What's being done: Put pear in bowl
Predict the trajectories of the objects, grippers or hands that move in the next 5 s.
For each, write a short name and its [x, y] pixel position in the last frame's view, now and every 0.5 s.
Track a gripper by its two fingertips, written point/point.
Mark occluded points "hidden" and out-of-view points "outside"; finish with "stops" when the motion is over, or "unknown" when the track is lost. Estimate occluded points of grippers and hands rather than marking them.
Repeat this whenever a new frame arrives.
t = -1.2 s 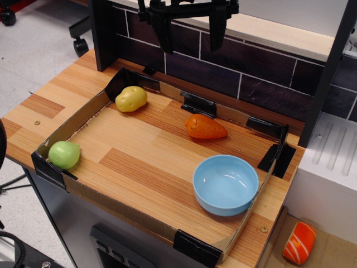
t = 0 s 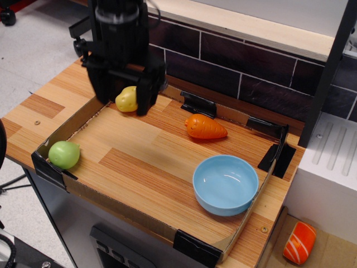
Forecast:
green toy pear: [64, 155] [64, 155] [64, 155] [71, 156] [70, 153] [76, 136] [105, 116] [154, 129] [192, 150] [213, 169] [225, 180]
black robot gripper: [103, 102]/[142, 114] [67, 124]/[99, 142] [56, 139]/[83, 158] [55, 156]/[81, 174] [57, 155]/[82, 171] [66, 139]/[92, 153] [94, 121]/[123, 135] [142, 136]/[173, 148] [179, 157]/[211, 169] [196, 163]/[232, 177] [182, 149]/[224, 163]

